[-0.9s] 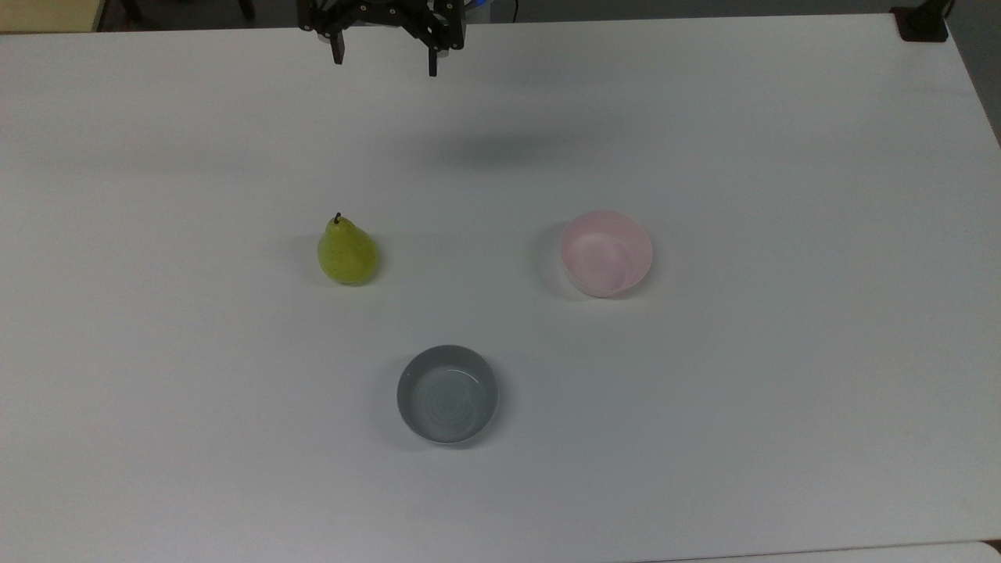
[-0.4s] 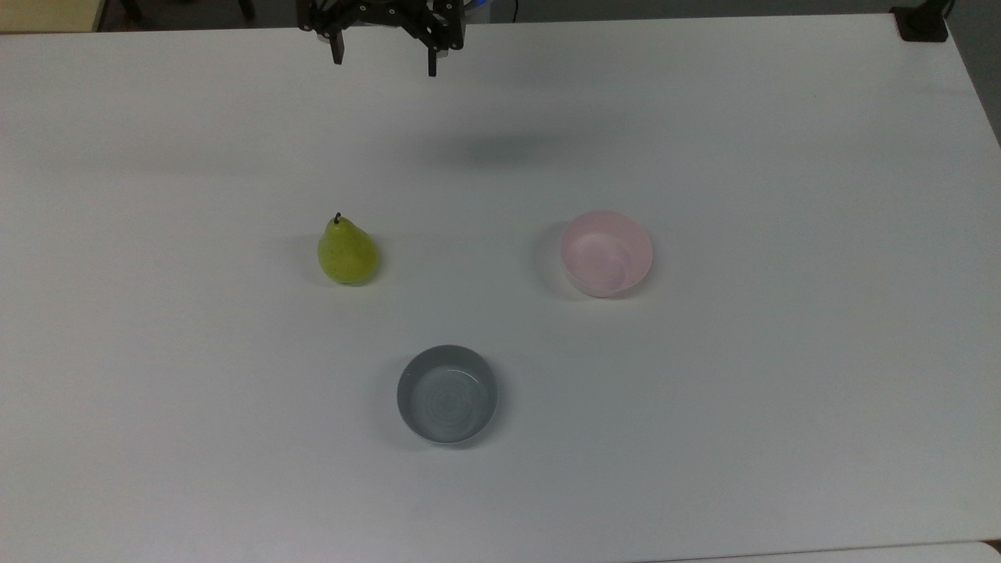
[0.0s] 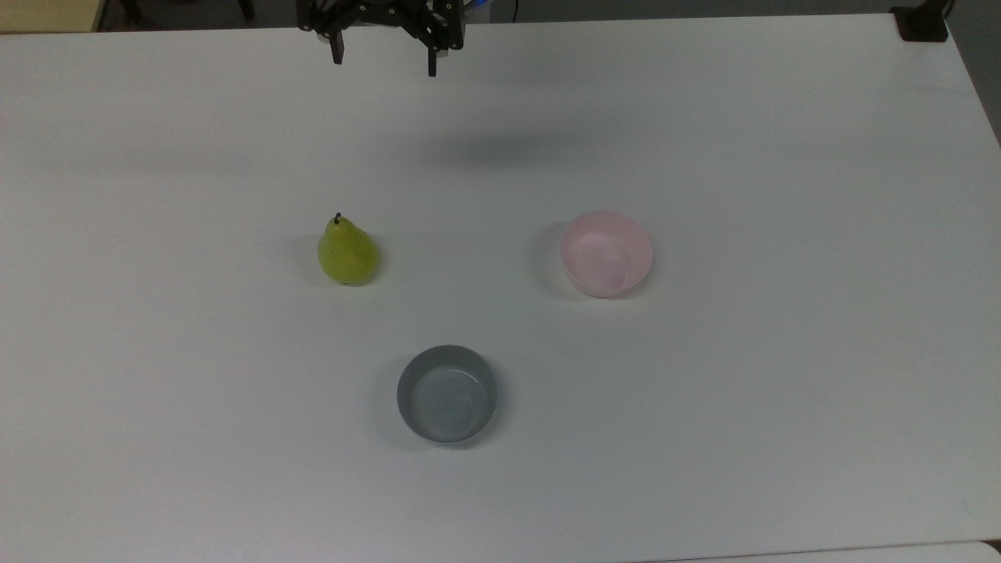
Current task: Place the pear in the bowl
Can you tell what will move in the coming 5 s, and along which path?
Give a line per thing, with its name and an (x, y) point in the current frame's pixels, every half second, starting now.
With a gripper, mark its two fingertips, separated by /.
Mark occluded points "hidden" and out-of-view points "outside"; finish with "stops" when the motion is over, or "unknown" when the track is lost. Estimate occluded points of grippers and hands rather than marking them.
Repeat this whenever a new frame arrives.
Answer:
gripper: (345, 61)/(430, 72) (340, 60)/(425, 72) (339, 60)/(423, 72) (339, 60)/(423, 72) (317, 62)/(402, 76) (255, 123)/(337, 130) (282, 201)/(358, 203) (305, 239)/(376, 239) (310, 258)/(379, 257) stops

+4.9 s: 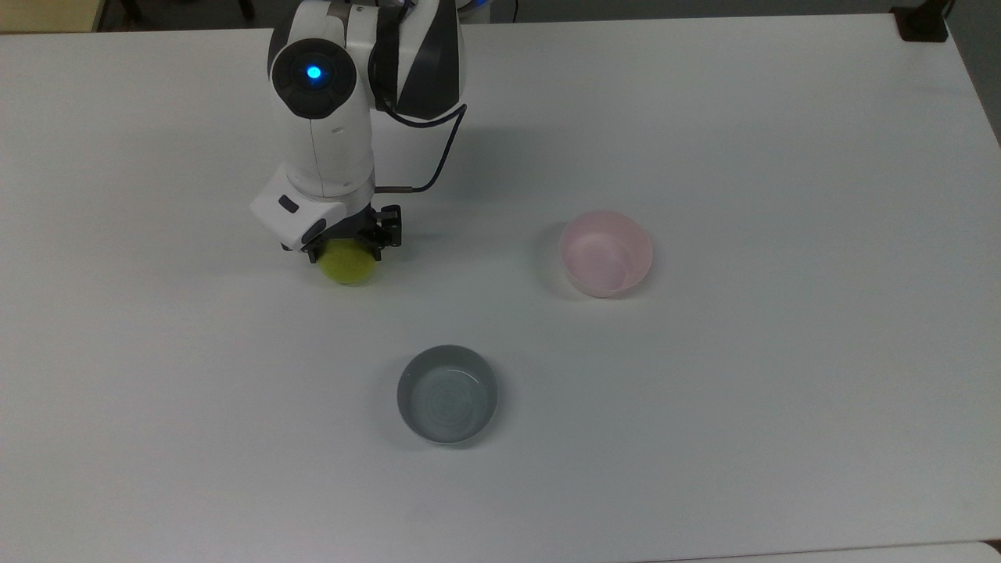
green pear: (347, 252) (332, 210) (401, 184) (553, 188) (608, 224) (607, 243) (612, 252) stops
gripper: (316, 264)/(374, 262) (305, 227)/(367, 227) (340, 186)/(409, 185) (543, 191)/(605, 186) (582, 242)/(640, 238) (579, 257)/(635, 254) (588, 258)/(650, 254) (586, 258)/(651, 253) (573, 209)/(646, 208) (436, 113)/(522, 115) (337, 47)/(426, 58)

